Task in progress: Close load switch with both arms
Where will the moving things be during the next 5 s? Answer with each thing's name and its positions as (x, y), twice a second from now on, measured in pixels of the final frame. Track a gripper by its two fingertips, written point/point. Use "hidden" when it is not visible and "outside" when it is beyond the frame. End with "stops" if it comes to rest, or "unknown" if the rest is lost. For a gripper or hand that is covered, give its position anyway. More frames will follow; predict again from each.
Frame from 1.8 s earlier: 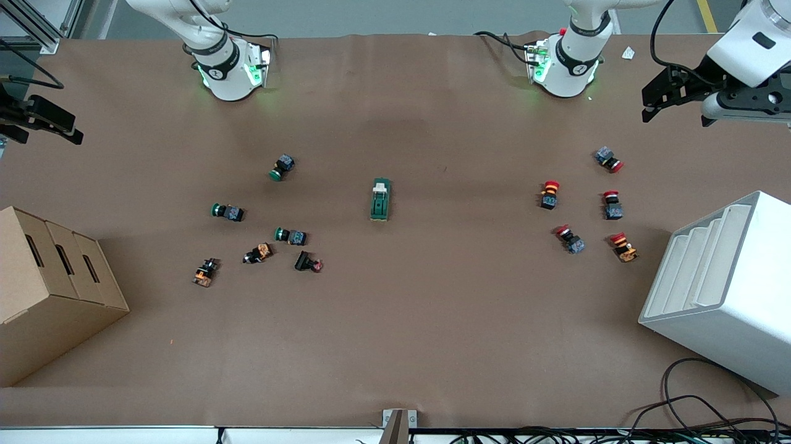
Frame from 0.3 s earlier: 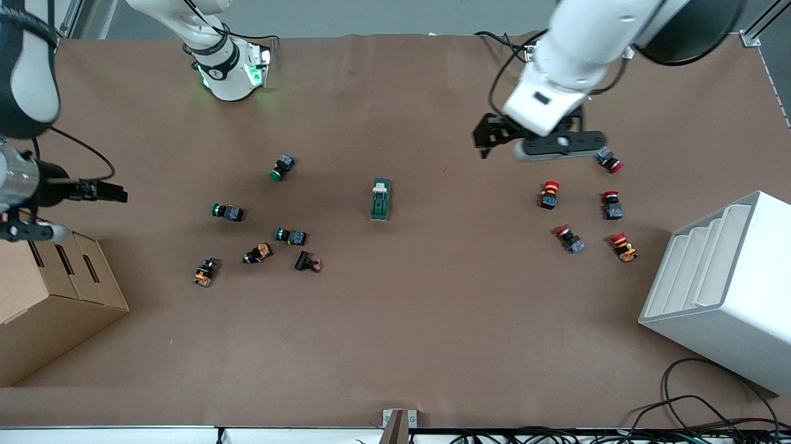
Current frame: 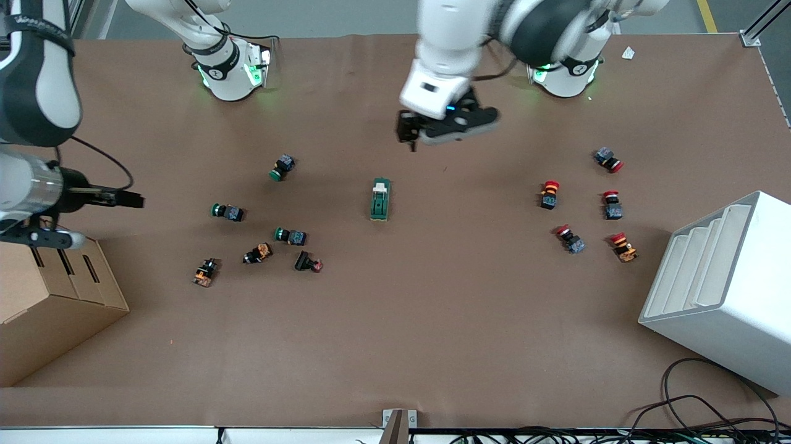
robot's left gripper: (413, 149)/(455, 138) (363, 158)/(397, 144) (352, 169)/(383, 161) (363, 175)/(393, 172) (365, 185)/(395, 184) (364, 192)/(394, 193) stops
robot's right gripper: (95, 196)/(138, 201) (195, 194)/(231, 208) (263, 191)/(292, 209) (316, 191)/(340, 213) (346, 187)/(367, 210) (365, 184)/(384, 207) (372, 181)/(390, 204) (375, 182)/(393, 205) (373, 185)/(392, 210) (370, 198)/(388, 223) (368, 206)/(385, 231)

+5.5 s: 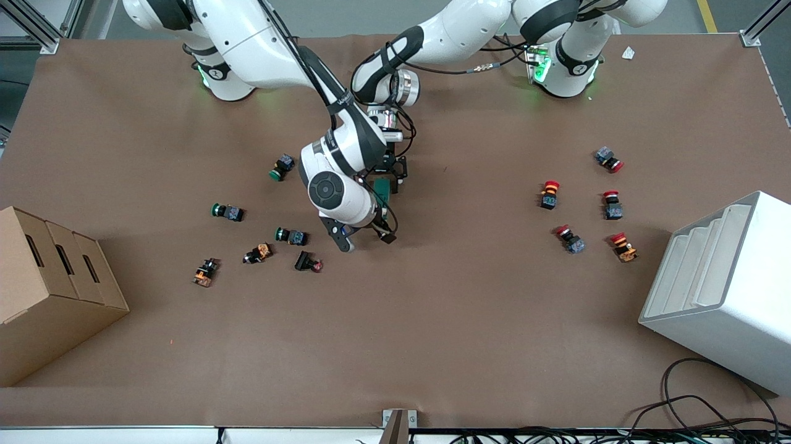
robot's left gripper: (366, 193)/(396, 193) (366, 193)/(396, 194) (366, 193)/(396, 194) (366, 193)/(396, 194) (366, 193)/(395, 194) (363, 194)/(393, 194) (360, 189)/(391, 185) (348, 187)/(380, 179) (353, 190)/(391, 182) (394, 192)/(440, 188) (495, 178)/(546, 181)
robot's right gripper: (369, 207)/(387, 231) (369, 207)/(386, 232) (369, 207)/(382, 236) (359, 213)/(375, 240) (325, 221)/(351, 240) (215, 245)/(252, 253) (105, 242)/(150, 242) (20, 226)/(72, 226) (31, 216)/(82, 214) (11, 197)/(65, 195) (27, 143)/(81, 143)

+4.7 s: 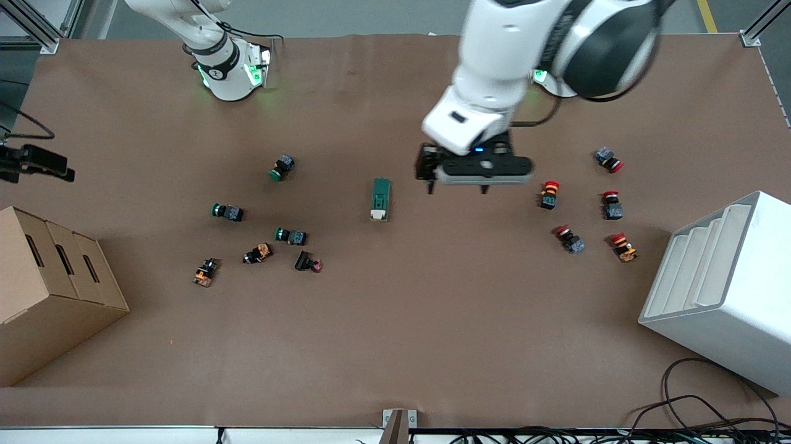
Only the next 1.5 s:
robot's left gripper: (430, 191)/(479, 190) (538, 169)/(591, 177) (638, 159)/(694, 161) (665, 137)/(718, 134)
robot's right gripper: (13, 177)/(68, 176) (25, 129)/(79, 130) stops

